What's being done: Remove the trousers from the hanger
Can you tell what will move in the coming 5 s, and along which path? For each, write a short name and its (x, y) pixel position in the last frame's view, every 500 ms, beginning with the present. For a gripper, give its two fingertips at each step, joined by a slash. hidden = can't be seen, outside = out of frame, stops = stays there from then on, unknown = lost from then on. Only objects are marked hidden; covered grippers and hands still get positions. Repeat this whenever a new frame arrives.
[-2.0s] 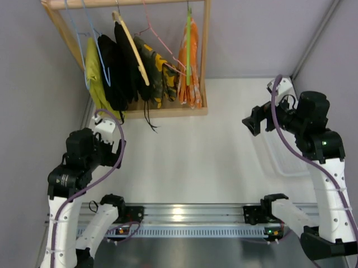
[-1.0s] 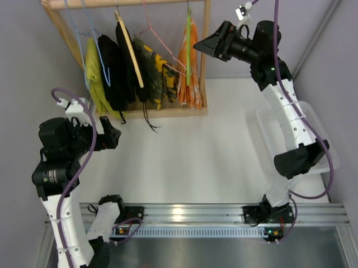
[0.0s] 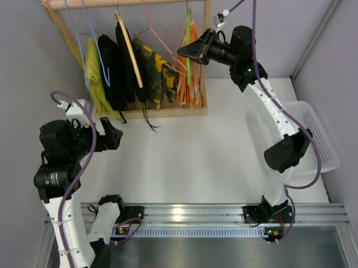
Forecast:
orange and white trousers: (189, 68) (189, 69) (192, 69) (188, 65) (191, 62) (191, 65) (198, 79) (205, 90) (214, 109) (221, 108) (220, 106)
green plastic hanger: (189, 46) (189, 45) (191, 43) (190, 40) (190, 38) (193, 43) (201, 58) (215, 75) (222, 97) (227, 98) (226, 93)
robot's left gripper: (98, 133)/(121, 133) (101, 126)/(123, 128) (101, 123)/(124, 125) (102, 122)/(124, 124) (102, 121)/(124, 124) (102, 120)/(124, 123) (106, 116)/(127, 120) (119, 98)/(133, 105) (158, 82)/(165, 82) (204, 76)/(210, 77) (220, 82)/(225, 79)
robot's right gripper: (178, 51)/(178, 52) (179, 48)/(180, 49) (181, 44)/(181, 44) (180, 42)/(180, 42) (180, 40)/(180, 41) (184, 41)/(184, 41) (190, 65)/(190, 66) (207, 92)/(207, 92) (215, 114)/(215, 115) (217, 109)/(218, 109) (216, 101)/(216, 102)

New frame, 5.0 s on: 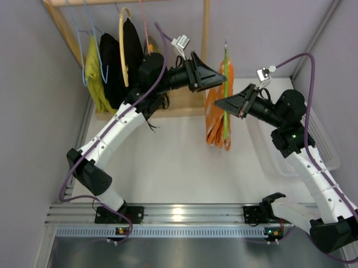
orange and white trousers: (219, 106) (224, 105) (220, 103) (216, 101) (209, 101) (210, 113) (201, 114) (209, 105) (202, 103) (202, 99) (208, 99)
green plastic hanger: (226, 93) (229, 92) (228, 91) (224, 90) (217, 91) (215, 100) (213, 99) (214, 92) (214, 90) (214, 87) (214, 87)
robot's left gripper: (221, 82)/(226, 79) (226, 82)/(230, 79) (224, 86)/(229, 81) (226, 83)/(230, 77) (231, 81)/(231, 81) (226, 91)/(226, 91) (225, 91)/(225, 90) (226, 83)/(226, 82) (226, 79)/(226, 78) (226, 76)/(226, 75) (226, 75)/(226, 75)
robot's right gripper: (216, 101)/(216, 101) (216, 100)/(216, 101) (217, 102)/(217, 103) (213, 104)/(213, 104) (207, 106)/(207, 106) (218, 118)/(231, 104) (216, 136)/(230, 122) (213, 141)/(227, 127) (207, 138)/(221, 124) (207, 143)/(221, 129) (206, 142)/(221, 130)

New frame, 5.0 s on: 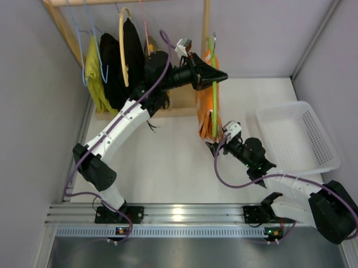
orange and white trousers: (209, 99) (204, 98) (202, 99) (204, 97) (206, 101) (208, 103) (212, 108) (216, 108) (220, 102) (261, 77) (315, 83)
green plastic hanger: (214, 87) (215, 87) (215, 87) (215, 87) (215, 89) (215, 91) (212, 92) (207, 96) (202, 101) (200, 103) (199, 105)
robot's left gripper: (226, 75)/(226, 75) (227, 75)/(227, 74) (227, 75)/(227, 74) (227, 75)/(228, 75) (227, 79)/(227, 78) (227, 80)/(227, 79) (223, 80)/(223, 79) (217, 89)/(217, 89) (213, 95)/(213, 95) (209, 103)/(209, 102) (208, 104)/(209, 104)
robot's right gripper: (206, 142)/(221, 129) (202, 132)/(217, 121) (198, 135)/(212, 123) (201, 131)/(216, 121) (205, 124)/(220, 115) (209, 118)/(221, 111) (217, 114)/(218, 113) (220, 104)/(221, 103) (231, 93)/(232, 93) (278, 67)/(280, 67) (339, 68)/(341, 68)

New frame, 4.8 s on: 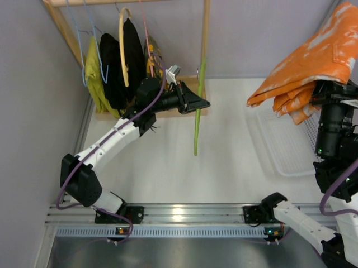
orange and white trousers: (313, 66) (319, 119) (317, 137) (296, 137) (288, 139) stops
green plastic hanger: (199, 105) (198, 106) (191, 103) (188, 100) (190, 99) (192, 98) (193, 97) (190, 94) (188, 93) (192, 97) (196, 94)
robot's left gripper: (208, 104)/(209, 103) (208, 105)/(209, 104) (204, 102)/(204, 101) (201, 100)/(202, 99) (203, 99)/(203, 98) (204, 95)/(204, 95) (206, 94)/(206, 93) (206, 91)/(206, 91) (203, 89)/(205, 87) (192, 94)/(198, 90) (177, 88)/(183, 86)
robot's right gripper: (328, 62)/(330, 62) (349, 99)/(351, 100) (324, 135)/(326, 135) (297, 132)/(298, 132) (286, 124)/(308, 124) (270, 108)/(290, 104) (208, 121)/(214, 118) (189, 123)/(194, 121) (189, 120)/(190, 120) (201, 118)/(202, 118) (212, 108)/(213, 108)

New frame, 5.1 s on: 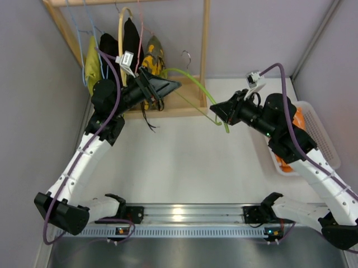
green plastic hanger: (196, 93) (206, 84) (206, 79) (201, 81) (193, 78) (194, 86) (192, 90) (192, 91) (193, 91) (194, 90) (196, 90)
robot's left gripper: (174, 86)/(181, 84) (170, 84)/(176, 82) (178, 88)/(182, 82) (203, 78)/(208, 69) (212, 75)/(212, 75) (213, 85)/(213, 84) (209, 91)/(214, 83) (187, 91)/(193, 88) (171, 88)/(178, 86) (190, 90)/(198, 93) (197, 87)/(201, 102)
robot's right gripper: (212, 106)/(213, 105) (222, 90)/(223, 90) (221, 84)/(223, 84) (217, 86)/(218, 85) (203, 101)/(209, 100) (196, 106)/(199, 105) (198, 106)/(198, 107) (201, 104)/(201, 105) (217, 100)/(217, 100) (218, 96)/(219, 96) (219, 97)/(219, 97)

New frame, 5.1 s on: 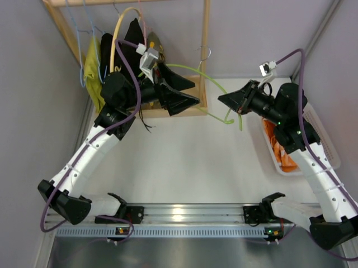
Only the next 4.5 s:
green plastic hanger: (197, 90) (213, 97) (218, 95) (217, 91) (207, 91) (199, 91) (206, 86) (227, 73) (232, 60) (215, 45)
robot's left gripper: (195, 83)/(199, 100) (184, 74)/(191, 90) (179, 72)/(187, 86) (181, 57)/(190, 63) (145, 58)/(155, 56) (145, 60)/(153, 58) (147, 59)/(148, 59) (147, 59)/(148, 59) (133, 59)/(149, 56) (122, 63)/(143, 62)
robot's right gripper: (220, 97)/(221, 97) (235, 109)/(236, 109) (238, 106)/(239, 106) (243, 98)/(244, 98) (231, 100)/(231, 100) (229, 99)/(229, 99) (231, 99)/(231, 98) (253, 86)/(253, 86) (259, 75)/(260, 75) (229, 58)/(230, 58)

